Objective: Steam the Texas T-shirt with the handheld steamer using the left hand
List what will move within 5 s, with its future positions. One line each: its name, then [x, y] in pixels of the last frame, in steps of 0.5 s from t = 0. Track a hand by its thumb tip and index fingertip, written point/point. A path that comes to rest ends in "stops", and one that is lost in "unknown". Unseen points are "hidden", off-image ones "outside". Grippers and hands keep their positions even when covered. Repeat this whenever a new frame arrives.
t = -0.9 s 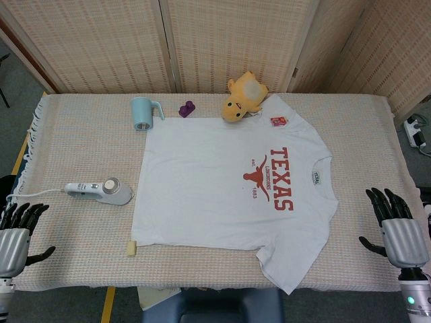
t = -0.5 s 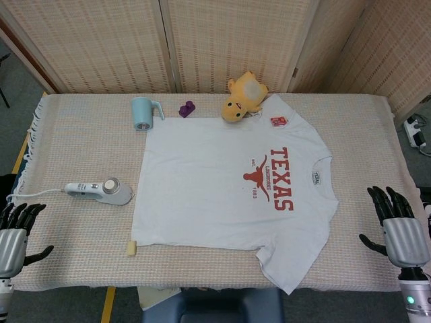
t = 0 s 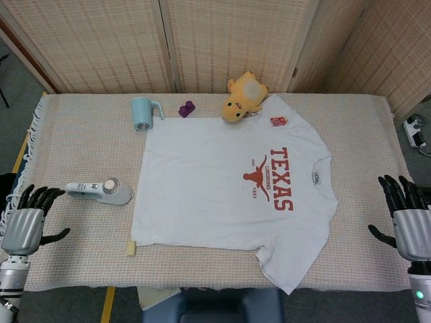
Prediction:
white handheld steamer: [101, 192] [101, 192] [101, 192] [101, 192] [101, 192] [101, 189] [113, 188] [163, 198] [192, 199] [183, 188] [156, 169]
left robot hand: [69, 229]/[65, 192] [94, 205]/[95, 175] [95, 198]/[96, 171] [94, 194]/[95, 172] [94, 194]/[94, 180] [97, 194]/[97, 181] [106, 191]/[106, 179] [154, 199]/[157, 186] [182, 199]/[187, 186] [175, 189]/[179, 177] [151, 173]/[152, 161]
right robot hand: [368, 225]/[378, 177] [374, 225]/[387, 175] [374, 226]/[387, 176] [375, 227]/[388, 177] [374, 228]/[388, 178] [362, 231]/[369, 185] [332, 234]/[322, 201] [314, 240]/[296, 212] [306, 243]/[285, 217] stops

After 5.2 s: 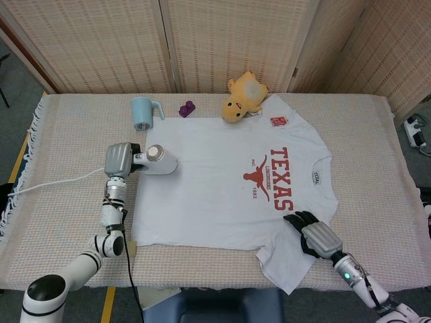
white handheld steamer: [145, 161] [185, 172] [187, 176] [152, 167] [175, 180] [191, 193] [173, 201] [144, 208] [108, 193] [98, 187] [99, 187]
left robot hand: [140, 166]/[139, 153] [178, 175]/[180, 162] [183, 179]/[185, 168] [148, 170]/[147, 158] [169, 181]/[173, 168] [184, 194]/[189, 182] [165, 202]/[171, 190] [135, 209]/[141, 196] [100, 197]/[102, 184] [92, 192]/[91, 179] [96, 192]/[88, 159]
right robot hand: [304, 243]/[283, 217] [306, 245]/[286, 217] [305, 245]/[285, 219] [303, 245]/[283, 219] [302, 246]/[282, 220] [303, 247]/[284, 221] [303, 247]/[283, 221] [303, 247]/[283, 221] [308, 246]/[288, 217] [314, 242]/[295, 212] [323, 233]/[305, 206]

